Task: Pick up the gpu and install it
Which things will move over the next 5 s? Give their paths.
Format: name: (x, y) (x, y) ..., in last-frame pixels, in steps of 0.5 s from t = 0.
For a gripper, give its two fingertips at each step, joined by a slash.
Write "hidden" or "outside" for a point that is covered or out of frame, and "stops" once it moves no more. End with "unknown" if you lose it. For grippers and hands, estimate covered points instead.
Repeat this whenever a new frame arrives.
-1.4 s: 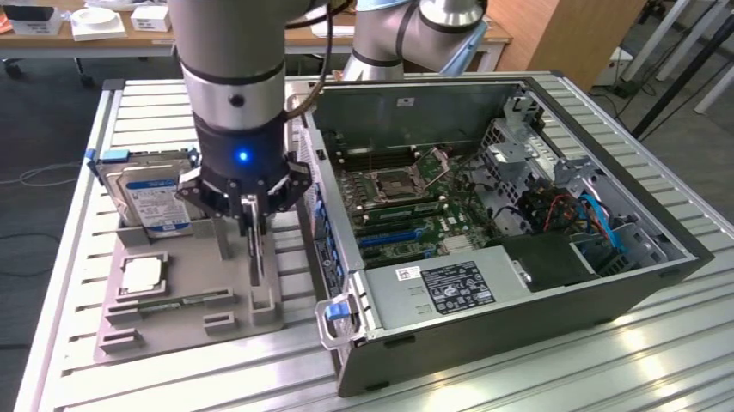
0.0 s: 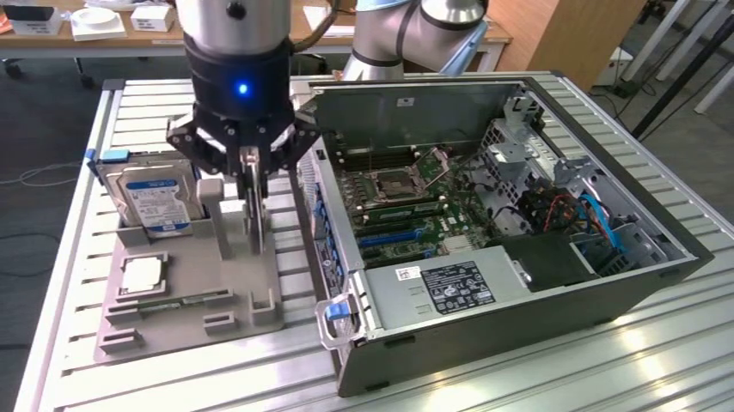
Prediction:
graphics card: (253, 203) (265, 192) (276, 182) (287, 172) (299, 161) (318, 155) (338, 150) (359, 145) (371, 143) (384, 141) (396, 139)
gripper: (262, 196)/(246, 198) (267, 181)/(251, 183) (276, 171)/(259, 172) (288, 163)/(271, 164) (305, 155)/(288, 156) (324, 149)/(307, 149) (344, 144)/(327, 145) (362, 143)/(347, 143) (382, 141)/(366, 141) (395, 139)/(380, 139) (406, 137)/(392, 137)

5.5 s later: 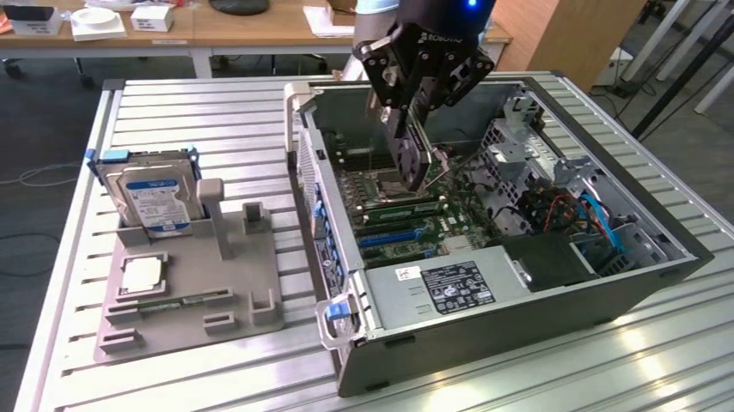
graphics card: (404, 137) (406, 137) (410, 136) (415, 135) (420, 135) (424, 134) (429, 134) stops
gripper: (409, 136)/(395, 137) (411, 136)/(396, 136) (414, 134)/(400, 135) (421, 134)/(407, 134) (431, 134)/(418, 134) (435, 134)/(422, 135) (438, 134)/(425, 134) stops

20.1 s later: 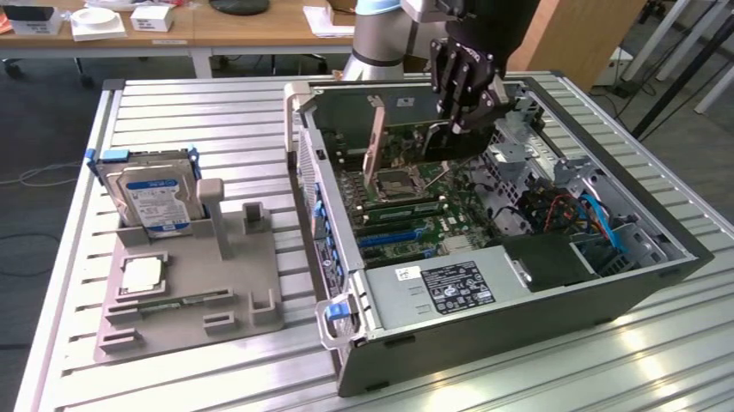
graphics card: (428, 144) (428, 145) (427, 146) (427, 147) (426, 147) (425, 148) (424, 151) (422, 155) (419, 159) (417, 164) (416, 168)
gripper: (441, 138)/(447, 147) (440, 139)/(447, 148) (439, 140)/(446, 149) (439, 140)/(446, 149) (439, 140)/(446, 150) (438, 142)/(444, 151) (437, 143)/(443, 152) (434, 147)/(439, 156) (432, 151)/(437, 161) (430, 156)/(435, 166) (428, 161)/(434, 170)

